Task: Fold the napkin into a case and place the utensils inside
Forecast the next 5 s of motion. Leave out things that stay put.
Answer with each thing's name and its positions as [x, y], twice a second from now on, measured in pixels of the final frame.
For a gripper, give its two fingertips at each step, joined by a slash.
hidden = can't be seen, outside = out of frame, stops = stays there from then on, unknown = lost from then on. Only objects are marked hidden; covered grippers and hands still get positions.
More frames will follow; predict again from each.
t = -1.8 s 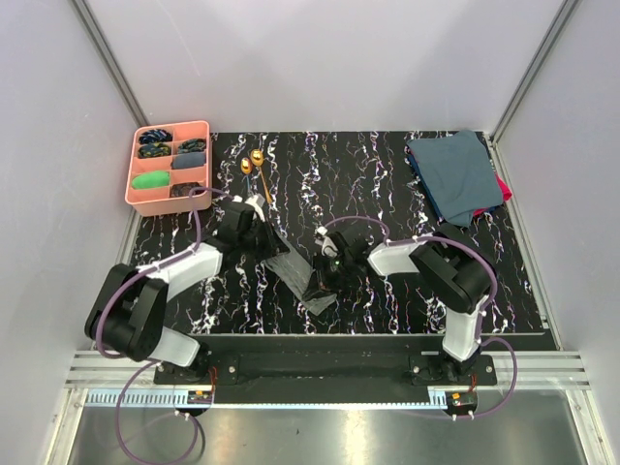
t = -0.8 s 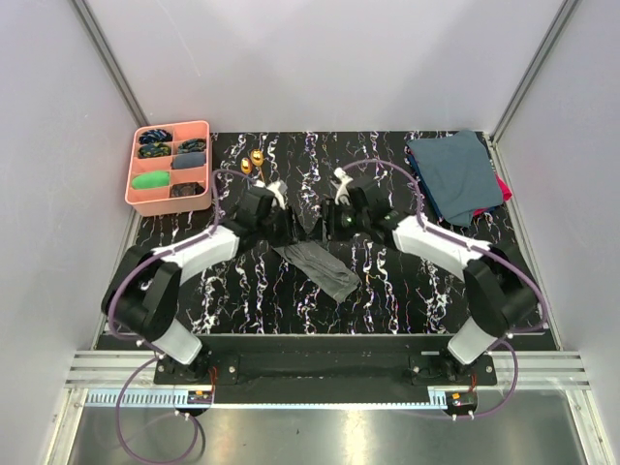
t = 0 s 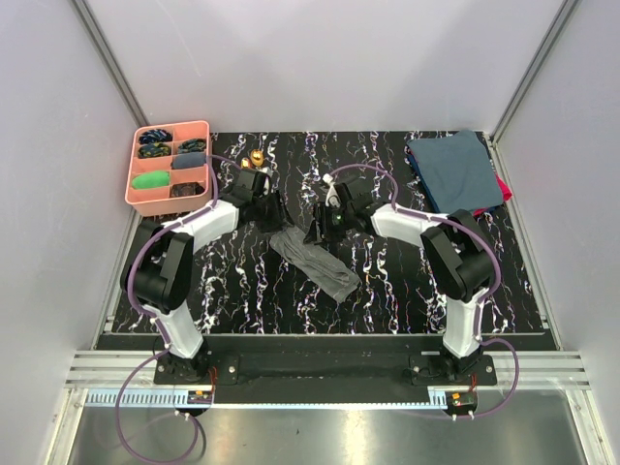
gray cloth napkin: [314, 262] [314, 262] [317, 265] [317, 265] [314, 265] [313, 265] [313, 264] [315, 266] [313, 271] [312, 275] [309, 279]
robot's left gripper: [283, 228]/[293, 224] [284, 234]/[289, 232] [288, 235]/[288, 235] [288, 234]/[288, 234] [289, 230]/[289, 230] [289, 230]/[289, 230] [287, 230]/[287, 230] [268, 240]/[277, 235] [264, 262]/[274, 260] [270, 264]/[270, 264] [269, 264]/[269, 264]
robot's right gripper: [305, 242]/[314, 243] [302, 241]/[310, 241] [293, 239]/[302, 239] [287, 241]/[296, 241] [287, 241]/[297, 241] [289, 244]/[294, 244] [293, 247]/[295, 246] [297, 251]/[297, 251] [292, 258]/[292, 258] [289, 262]/[289, 262] [281, 273]/[283, 273]

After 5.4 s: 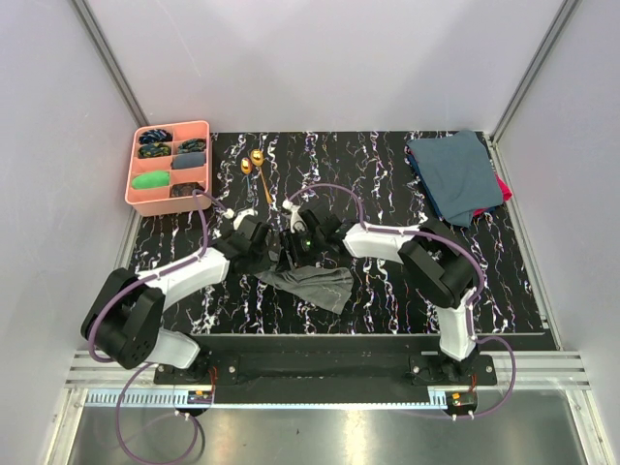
robot's left gripper: [267, 265]/[267, 265] [267, 265]/[267, 265] [266, 262]/[266, 262] [263, 268]/[263, 268] [263, 267]/[263, 267] [262, 269]/[262, 269] [264, 267]/[264, 267] [264, 271]/[264, 271] [267, 265]/[267, 265] [266, 257]/[266, 257] [272, 243]/[272, 243]
robot's right gripper: [277, 271]/[285, 269] [274, 268]/[280, 266] [275, 276]/[275, 276] [275, 277]/[280, 276] [273, 269]/[282, 267] [272, 265]/[274, 264] [268, 274]/[269, 274] [265, 276]/[265, 276] [268, 273]/[269, 273] [272, 272]/[275, 273] [307, 246]/[316, 247]

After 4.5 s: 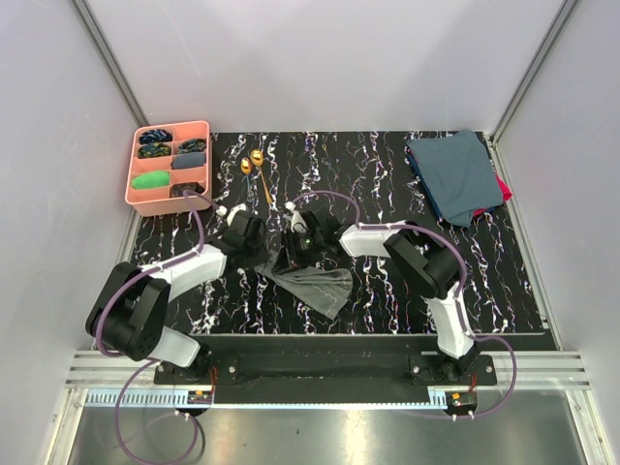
gray cloth napkin: [309, 285] [312, 275] [315, 270] [314, 271] [313, 272] [312, 273] [311, 273] [311, 274] [310, 275] stops
robot's left gripper: [266, 257]/[266, 257] [274, 240]/[274, 240] [275, 231]/[288, 228] [270, 231]/[280, 229] [289, 260]/[291, 260] [295, 277]/[296, 277] [302, 279]/[302, 279] [305, 290]/[305, 290] [313, 294]/[313, 294] [310, 300]/[310, 300] [319, 305]/[319, 305]
robot's right gripper: [273, 272]/[276, 273] [310, 246]/[319, 247] [318, 260]/[327, 261] [310, 259]/[318, 261] [306, 266]/[313, 269] [305, 273]/[322, 270] [322, 289]/[342, 280] [331, 290]/[336, 287] [325, 297]/[325, 297] [324, 296]/[324, 296] [319, 299]/[319, 299]

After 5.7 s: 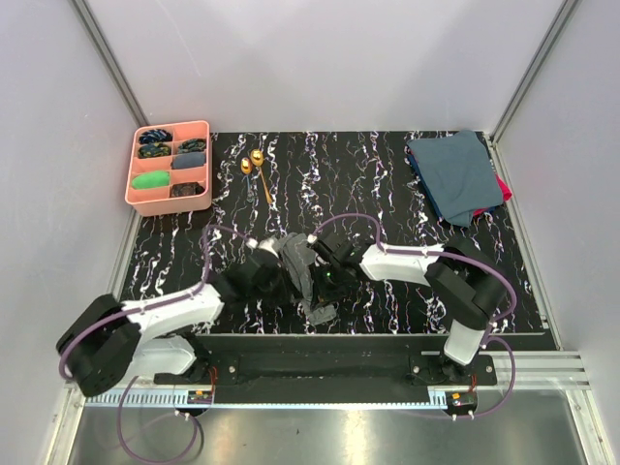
robot's left gripper: [300, 296]/[302, 296] [301, 261]/[302, 260] [296, 260]/[296, 260] [296, 259]/[296, 259] [292, 256]/[292, 256] [292, 256]/[292, 256] [290, 255]/[291, 255] [282, 247]/[288, 246] [239, 250]/[249, 244] [222, 260]/[232, 252] [221, 265]/[232, 256]
robot's right gripper: [314, 308]/[314, 308] [312, 308]/[314, 308] [314, 309]/[316, 309] [305, 312]/[316, 310] [308, 291]/[321, 290] [306, 298]/[308, 298] [304, 300]/[310, 300] [317, 279]/[330, 282] [295, 276]/[316, 269] [292, 284]/[311, 276] [291, 288]/[307, 280]

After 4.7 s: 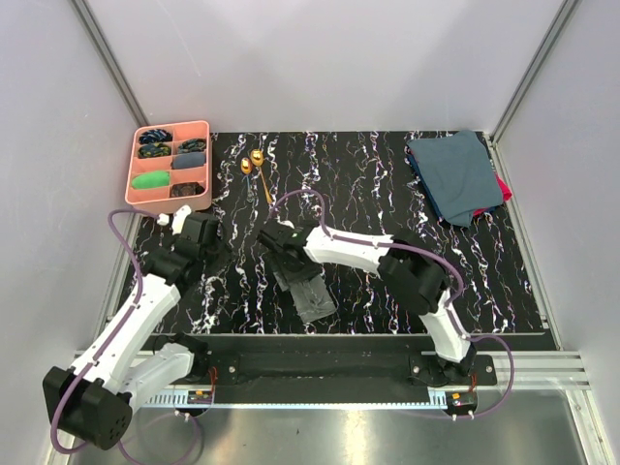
gray cloth napkin: [301, 278] [289, 277] [277, 275] [278, 276] [291, 278] [302, 276] stops
robot's left gripper: [223, 261]/[233, 253] [220, 264]/[231, 255] [219, 264]/[230, 256] [239, 261]/[249, 255] [255, 255]/[261, 252] [280, 254]/[284, 252] [291, 251]/[295, 249] [295, 253]/[299, 251] [295, 237]/[302, 234] [294, 238]/[300, 236] [290, 230]/[301, 227]
robot's right gripper: [289, 288]/[308, 279] [298, 284]/[304, 281] [279, 282]/[279, 282] [274, 277]/[274, 277] [294, 278]/[295, 279] [307, 274]/[314, 281] [315, 274]/[331, 274] [328, 306]/[338, 307] [320, 297]/[333, 296] [318, 311]/[324, 311] [321, 308]/[327, 308]

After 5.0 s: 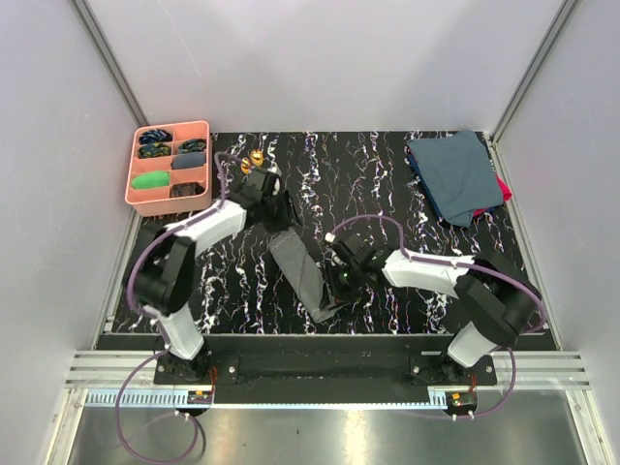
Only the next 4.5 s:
gray cloth napkin: [302, 274] [304, 274] [304, 267] [312, 242] stops
small gold utensil with iridescent handle: [248, 177] [248, 177] hidden [248, 177] [248, 177] [248, 177] hidden [270, 211] [284, 225] [294, 239]
robot's left gripper: [289, 227]/[301, 224] [264, 213]/[278, 208] [261, 207]/[274, 201] [238, 165]/[247, 160] [238, 175]/[248, 171] [244, 182]/[249, 180] [245, 195]/[245, 195] [249, 207]/[249, 207] [287, 236]/[287, 236] [295, 243]/[295, 243]
robot's right gripper: [322, 307]/[328, 307] [296, 314]/[306, 312] [312, 312]/[324, 312] [335, 253]/[356, 253] [340, 245]/[363, 242] [346, 253]/[369, 248] [341, 254]/[364, 250] [304, 213]/[321, 214] [302, 213]/[311, 213] [305, 221]/[309, 220]

